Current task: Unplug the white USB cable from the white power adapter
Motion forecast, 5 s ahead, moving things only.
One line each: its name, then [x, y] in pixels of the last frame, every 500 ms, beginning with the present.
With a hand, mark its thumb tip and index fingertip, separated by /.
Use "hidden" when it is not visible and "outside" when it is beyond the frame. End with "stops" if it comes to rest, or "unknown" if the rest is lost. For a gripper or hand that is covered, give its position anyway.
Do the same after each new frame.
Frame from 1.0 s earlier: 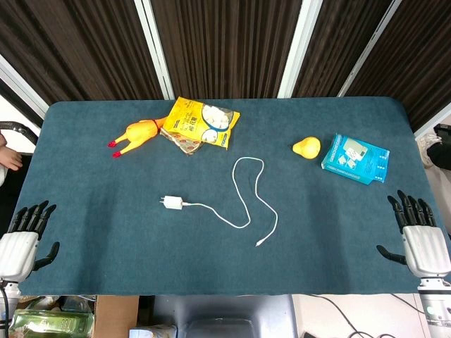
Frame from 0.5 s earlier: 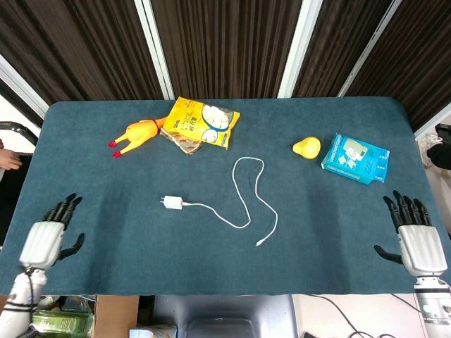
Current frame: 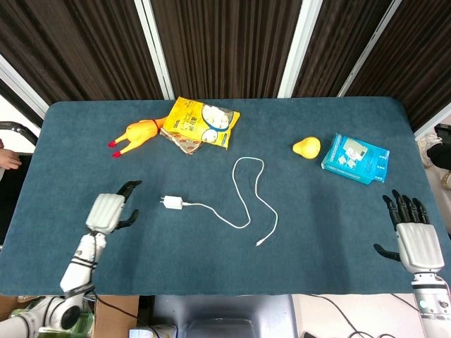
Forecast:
white power adapter: [173, 203] [173, 203] [173, 203] [174, 202] [180, 204] [185, 207] [189, 207] stops
left robot hand: [137, 210]/[141, 182] [166, 211]/[172, 189] [171, 210]/[176, 194] [176, 209]/[180, 196] [183, 211]/[185, 198] [189, 213]/[190, 200] [193, 213]/[195, 200] stops
right robot hand: [374, 245]/[383, 196] [376, 244]/[385, 194] [377, 244]/[388, 194] [377, 244]/[388, 194] [345, 234]/[349, 185] [280, 217]/[276, 178] [234, 212]/[231, 190] [215, 213]/[214, 198] [208, 212]/[208, 202] [204, 212]/[204, 204] [202, 211]/[202, 205]

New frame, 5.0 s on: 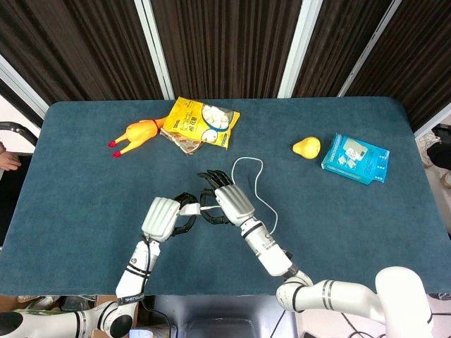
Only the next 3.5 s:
white power adapter: [189, 209] [188, 208] [185, 204] [162, 202] [147, 209] [147, 209] [149, 201] [149, 201]
white USB cable: [247, 201] [247, 200] [248, 200] [257, 199] [261, 199] stops
left robot hand: [194, 215]/[196, 202] [194, 215]/[195, 201] [189, 211]/[191, 197] [165, 208]/[167, 195] [150, 215]/[151, 202] [142, 217]/[145, 197] [106, 225]/[107, 193] [63, 243]/[60, 207]
right robot hand: [202, 211]/[202, 205] [201, 210]/[201, 204] [206, 207]/[207, 201] [237, 197]/[238, 190] [260, 196]/[258, 187] [273, 207]/[270, 175] [313, 224]/[311, 182] [356, 238]/[359, 191]

